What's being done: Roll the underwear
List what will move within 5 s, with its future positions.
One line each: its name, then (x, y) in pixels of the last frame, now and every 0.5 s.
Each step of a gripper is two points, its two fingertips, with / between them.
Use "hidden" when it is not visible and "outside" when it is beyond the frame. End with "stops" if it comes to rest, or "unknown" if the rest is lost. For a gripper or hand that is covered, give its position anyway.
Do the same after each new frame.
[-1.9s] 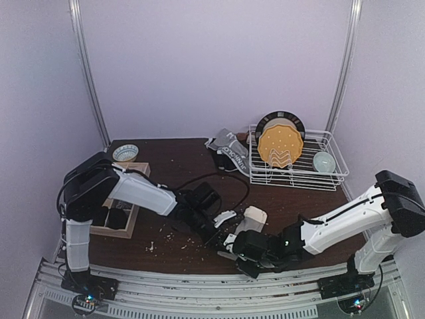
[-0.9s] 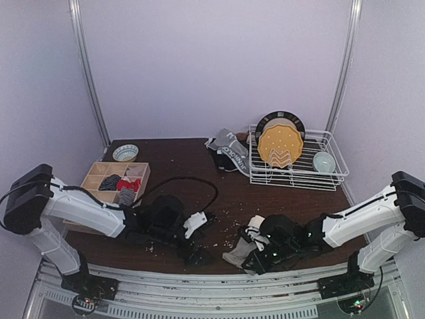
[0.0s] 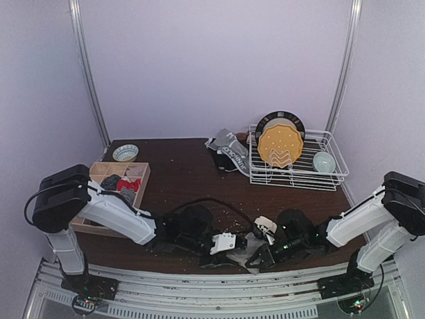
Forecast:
grey underwear with cream waistband: (250, 247) (250, 247) (249, 248) (246, 251) (244, 252) (243, 251) (242, 251) (243, 249) (245, 247) stops
left gripper: (234, 266)/(244, 257) (234, 265)/(242, 259) (234, 266)/(238, 263) (229, 270)/(233, 268) (226, 270)/(231, 268) (225, 269)/(230, 266) (225, 268)/(231, 266) (217, 263)/(224, 260) (200, 260)/(212, 252) (209, 266)/(222, 255) (235, 267)/(241, 259)
right gripper: (245, 266)/(247, 263) (245, 266)/(247, 263) (244, 266)/(246, 263) (249, 264)/(251, 258) (244, 267)/(248, 257) (238, 271)/(242, 261) (238, 272)/(240, 267) (241, 267)/(243, 264) (243, 262)/(245, 259) stops

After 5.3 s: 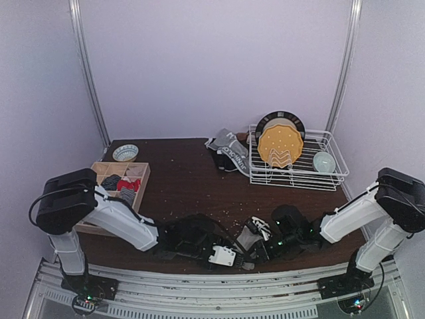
grey underwear with cream waistband: (247, 247) (247, 247) (244, 250) (240, 253) (239, 254) (239, 253) (239, 252) (240, 251) (240, 249) (241, 247) (241, 244)
left gripper: (242, 268)/(246, 263) (244, 268)/(248, 263) (229, 266)/(232, 264) (228, 266)/(231, 264) (225, 267)/(229, 265) (225, 266)/(229, 264) (226, 264)/(230, 261) (226, 263)/(230, 261) (218, 257)/(225, 252) (207, 247)/(218, 240) (196, 238)/(210, 227)
right gripper: (242, 261)/(244, 257) (246, 261)/(248, 257) (257, 256)/(261, 250) (243, 265)/(248, 256) (238, 270)/(244, 260) (245, 266)/(251, 259) (242, 270)/(248, 258) (236, 269)/(240, 263) (236, 266)/(239, 263) (239, 263)/(241, 259) (241, 260)/(243, 256)

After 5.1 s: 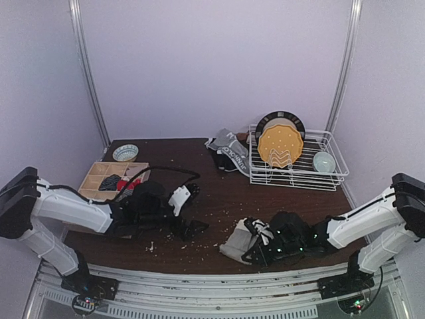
grey underwear with cream waistband: (241, 244) (241, 243) (241, 243) (241, 243) (241, 243) (240, 244) (242, 245) (249, 245) stops
left gripper: (194, 236)/(209, 225) (218, 249)/(228, 242) (227, 253)/(232, 250) (228, 252)/(232, 249) (230, 253)/(234, 250) (231, 254)/(234, 252) (229, 255)/(234, 251) (220, 255)/(230, 249) (231, 255)/(240, 251) (235, 250)/(240, 248) (235, 249)/(239, 247)

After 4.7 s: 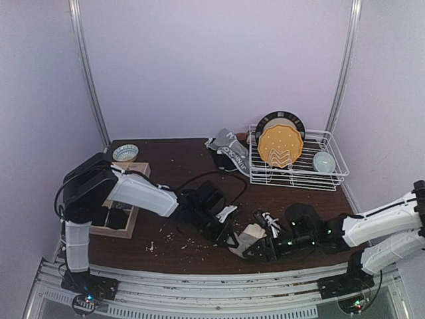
grey underwear with cream waistband: (249, 243) (248, 244) (248, 245) (249, 248) (251, 250) (252, 251) (249, 252) (242, 252) (238, 253) (239, 253) (242, 253)
right gripper: (242, 256)/(246, 251) (239, 258)/(242, 252) (238, 260)/(241, 255) (243, 260)/(246, 256) (247, 258)/(249, 254) (246, 258)/(248, 255) (242, 258)/(244, 254) (236, 257)/(239, 252) (232, 262)/(235, 257) (230, 267)/(233, 262) (237, 263)/(239, 259)

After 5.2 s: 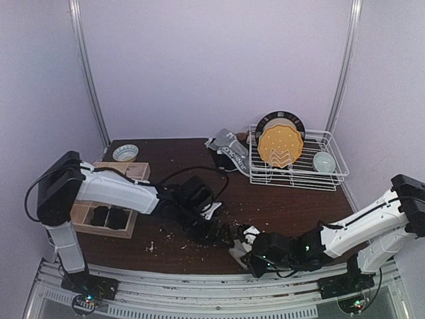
left gripper: (228, 249)/(234, 245) (236, 252)/(242, 247) (245, 253)/(250, 251) (242, 253)/(246, 251) (241, 253)/(245, 251) (240, 253)/(244, 251) (227, 253)/(233, 247) (219, 248)/(225, 241) (234, 250)/(238, 244) (239, 253)/(243, 249) (236, 253)/(240, 250)

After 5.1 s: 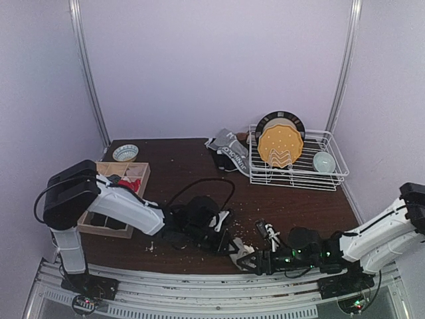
grey underwear with cream waistband: (242, 254) (233, 255) (232, 255) (232, 255) (232, 255) (232, 255) (230, 254) (230, 252) (232, 252) stops
left gripper: (235, 253)/(239, 251) (227, 253)/(231, 250) (226, 253)/(230, 250) (226, 253)/(230, 250) (226, 253)/(230, 250) (226, 253)/(230, 250) (223, 253)/(227, 250) (217, 264)/(222, 256) (232, 261)/(235, 253) (233, 254)/(237, 248) (234, 247)/(238, 244)
right gripper: (236, 264)/(239, 259) (238, 258)/(244, 252) (228, 262)/(234, 255) (225, 267)/(232, 259) (221, 269)/(226, 262) (226, 266)/(230, 261) (226, 263)/(230, 259) (227, 257)/(229, 254) (230, 258)/(233, 255) stops

